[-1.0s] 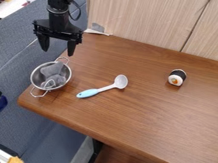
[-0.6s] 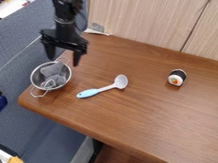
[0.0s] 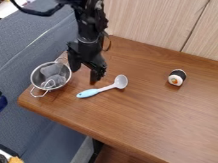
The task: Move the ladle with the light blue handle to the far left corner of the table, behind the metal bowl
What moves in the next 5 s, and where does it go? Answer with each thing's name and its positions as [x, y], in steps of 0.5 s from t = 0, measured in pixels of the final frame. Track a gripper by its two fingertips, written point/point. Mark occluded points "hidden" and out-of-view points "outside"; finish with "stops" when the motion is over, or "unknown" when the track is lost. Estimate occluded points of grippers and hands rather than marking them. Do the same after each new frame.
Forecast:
ladle with light blue handle: [104, 88] [104, 88] [104, 88] [104, 88] [104, 89] [106, 76] [109, 55] [110, 39] [100, 41] [94, 41] [92, 40]
black robot gripper: [74, 72]/[93, 83] [78, 80]/[93, 94] [81, 88]/[93, 104] [83, 91]/[93, 103] [85, 94]/[92, 102] [89, 84]/[96, 90] [94, 65]/[101, 69] [96, 50]/[104, 53] [88, 51]/[95, 53] [81, 50]/[91, 53] [75, 49]/[90, 53]

